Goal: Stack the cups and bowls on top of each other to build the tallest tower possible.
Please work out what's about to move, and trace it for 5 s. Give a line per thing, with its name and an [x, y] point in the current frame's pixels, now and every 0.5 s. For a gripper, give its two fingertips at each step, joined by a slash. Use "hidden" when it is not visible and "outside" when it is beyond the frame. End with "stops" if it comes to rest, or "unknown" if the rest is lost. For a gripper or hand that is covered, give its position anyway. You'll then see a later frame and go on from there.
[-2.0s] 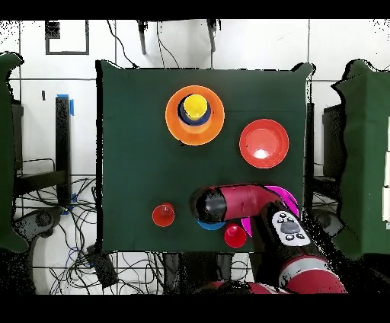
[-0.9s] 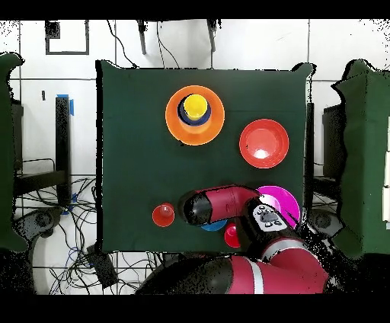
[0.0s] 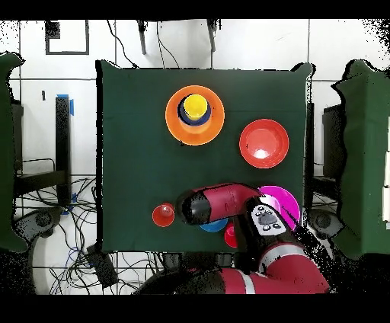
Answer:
gripper: [194, 203]/[204, 196] [194, 196]/[203, 189] [194, 199]/[204, 192] [196, 204]/[206, 199] [194, 208]/[205, 204] [191, 213]/[202, 209] [194, 219]/[199, 216] [199, 219]/[199, 219] [201, 217]/[201, 217] [200, 218]/[200, 218] [202, 209]/[202, 209]

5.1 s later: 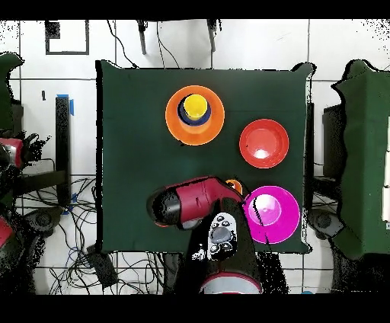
gripper: [202, 207]/[202, 207] [204, 199]/[204, 199] [204, 185]/[204, 185] [194, 158]/[194, 158] [189, 144]/[189, 144] [189, 136]/[189, 136] [188, 130]/[188, 130] [189, 130]/[189, 130] [189, 122]/[189, 122] [187, 115]/[187, 115] [184, 111]/[184, 111]

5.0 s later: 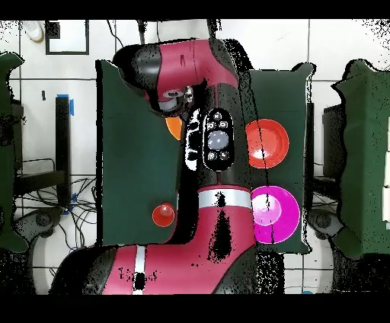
gripper: [185, 111]/[185, 111] [181, 109]/[181, 109] [179, 109]/[179, 109] [179, 109]/[179, 109] [179, 109]/[179, 109] [180, 109]/[180, 109] [180, 109]/[180, 109] [180, 109]/[180, 109] [174, 111]/[187, 108] stops

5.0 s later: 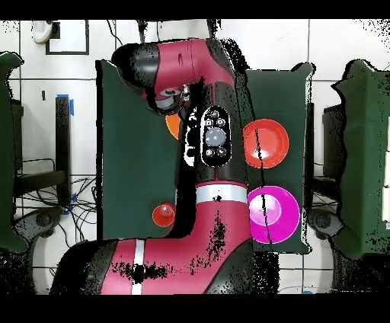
yellow cup: hidden hidden hidden hidden hidden hidden [199, 102] [195, 99] [192, 96] stops
gripper: [174, 111]/[187, 108] [174, 110]/[187, 106] [174, 106]/[188, 103] [174, 101]/[189, 97] [176, 100]/[190, 97] [180, 95]/[194, 92] [186, 100]/[199, 97] [186, 96]/[198, 94] [185, 90]/[198, 88] stops

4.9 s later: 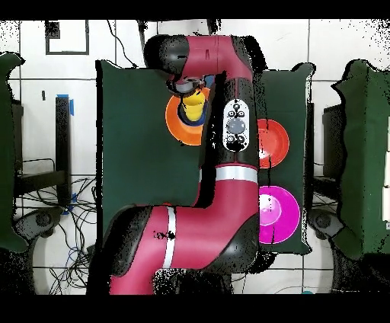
yellow cup: [193, 96] [195, 95] [195, 94] [193, 94] [192, 96] [192, 97] [193, 98] [192, 102] [192, 105] stops
gripper: [186, 89]/[198, 87] [187, 91]/[199, 89] [190, 99]/[203, 97] [191, 100]/[204, 98] [197, 82]/[197, 82] [195, 80]/[195, 80] [195, 95]/[195, 95] [194, 99]/[194, 99] [193, 104]/[193, 104] stops

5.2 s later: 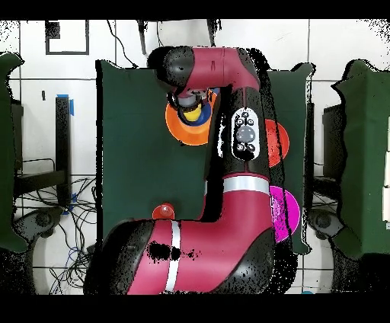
gripper: [193, 105]/[193, 105] [193, 109]/[193, 109] [194, 113]/[194, 113] [195, 113]/[195, 113] [196, 113]/[196, 113] [199, 117]/[199, 117] [201, 123]/[201, 123] [204, 127]/[204, 127] [210, 129]/[210, 129] [221, 115]/[221, 115] [228, 99]/[228, 99]

